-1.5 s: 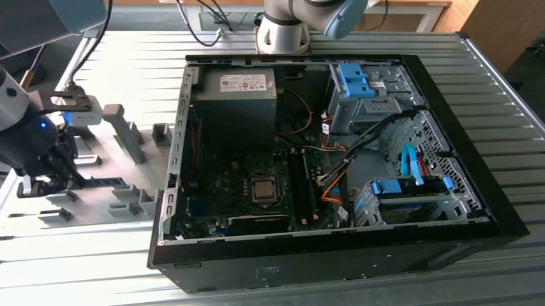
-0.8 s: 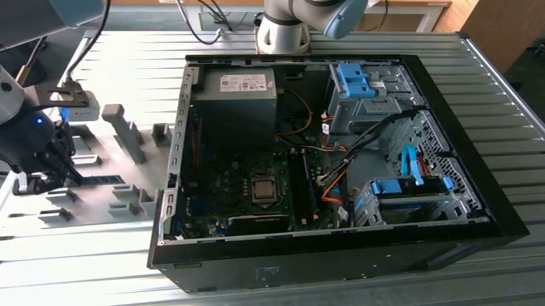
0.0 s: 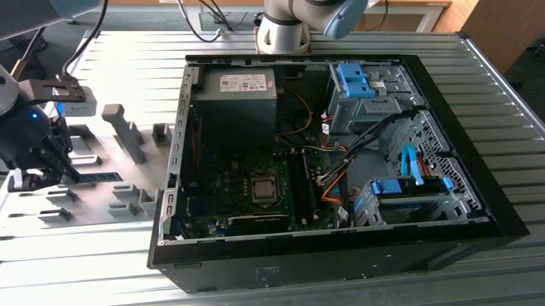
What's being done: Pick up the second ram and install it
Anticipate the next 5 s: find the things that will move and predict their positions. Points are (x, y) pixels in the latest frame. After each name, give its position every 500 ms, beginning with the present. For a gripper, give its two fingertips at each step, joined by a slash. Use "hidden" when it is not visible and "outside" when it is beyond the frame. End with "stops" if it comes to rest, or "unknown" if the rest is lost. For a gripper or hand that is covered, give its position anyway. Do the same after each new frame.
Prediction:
green RAM stick: (88, 178) (86, 177) (85, 175) (84, 174) (83, 173) (82, 172) (81, 171) (81, 171) (80, 169) stops
gripper: (74, 181)/(73, 184) (73, 180)/(72, 182) (71, 178)/(70, 181) (70, 177)/(69, 180) (69, 176)/(68, 179) (68, 175)/(68, 178) (68, 175)/(67, 177) (67, 174)/(66, 176) (66, 173)/(65, 175) stops

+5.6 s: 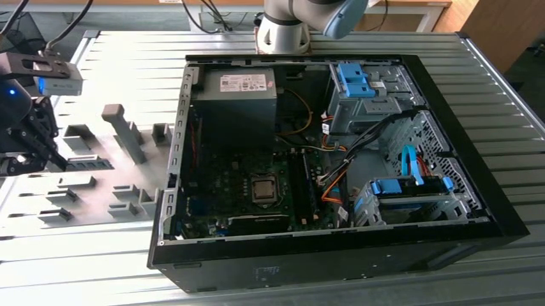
green RAM stick: (77, 165) (76, 164) (74, 163) (74, 162) (73, 161) (71, 160) (69, 158) (68, 157) (66, 155) stops
gripper: (62, 169)/(61, 172) (61, 168)/(60, 171) (60, 167)/(59, 170) (59, 166)/(58, 169) (58, 165)/(57, 167) (56, 164)/(55, 166) (55, 162)/(54, 165) (53, 161)/(52, 163) (51, 158)/(50, 161) stops

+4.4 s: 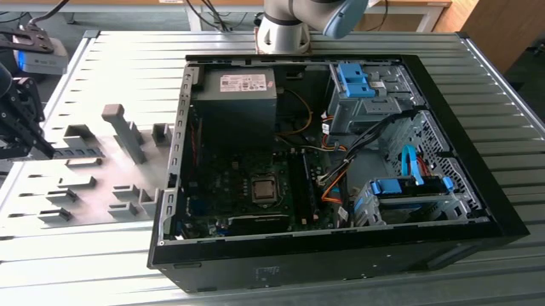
green RAM stick: (65, 153) (64, 152) (62, 151) (61, 150) (60, 148) (58, 147) (57, 145) (56, 144) (55, 143) stops
gripper: (49, 157)/(48, 160) (48, 156)/(47, 158) (47, 155)/(46, 157) (46, 153)/(45, 156) (44, 152)/(43, 155) (43, 151)/(42, 154) (42, 150)/(41, 152) (41, 149)/(40, 151) (40, 148)/(39, 150) stops

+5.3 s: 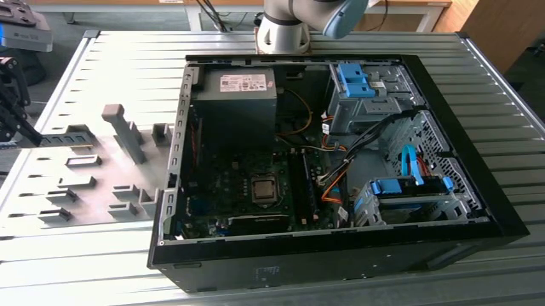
green RAM stick: (52, 140) (50, 138) (48, 136) (46, 133) (44, 131) (41, 129) (39, 127) (37, 124) (34, 122) (31, 119) (27, 116)
gripper: (37, 145)/(35, 147) (35, 143)/(34, 145) (32, 140)/(31, 143) (29, 138)/(28, 140) (27, 136)/(26, 138) (25, 133)/(24, 136) (23, 131)/(21, 134) (21, 129)/(19, 132) (18, 127)/(17, 130) (16, 125)/(15, 127) (13, 121)/(11, 124)

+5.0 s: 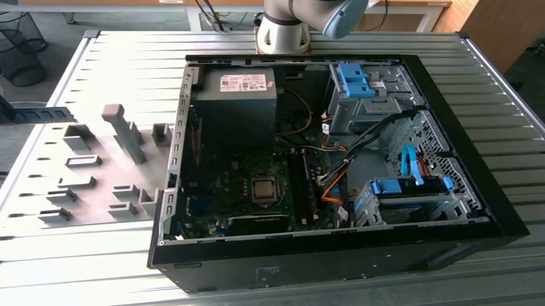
green RAM stick: (27, 116) (27, 116) (26, 114) (24, 112) (19, 107) (13, 101) (8, 94) (3, 90) stops
gripper: (13, 121)/(11, 124) (12, 121)/(11, 124) (12, 121)/(10, 123) (8, 117)/(6, 119) (2, 112)/(1, 114) outside outside outside stops

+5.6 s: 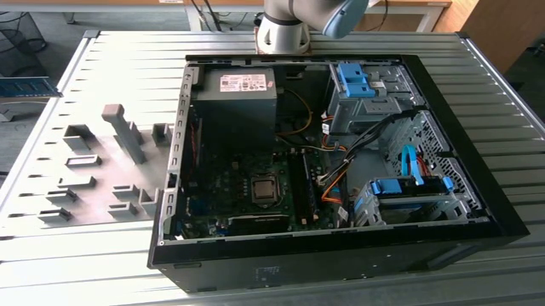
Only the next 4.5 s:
green RAM stick: (6, 88) (7, 88) (9, 88) (10, 88) (12, 88) (13, 88) (15, 88) stops
gripper: outside outside outside outside outside outside (0, 95)/outside (1, 95)/outside (3, 95)/(1, 97) (7, 95)/(5, 97)

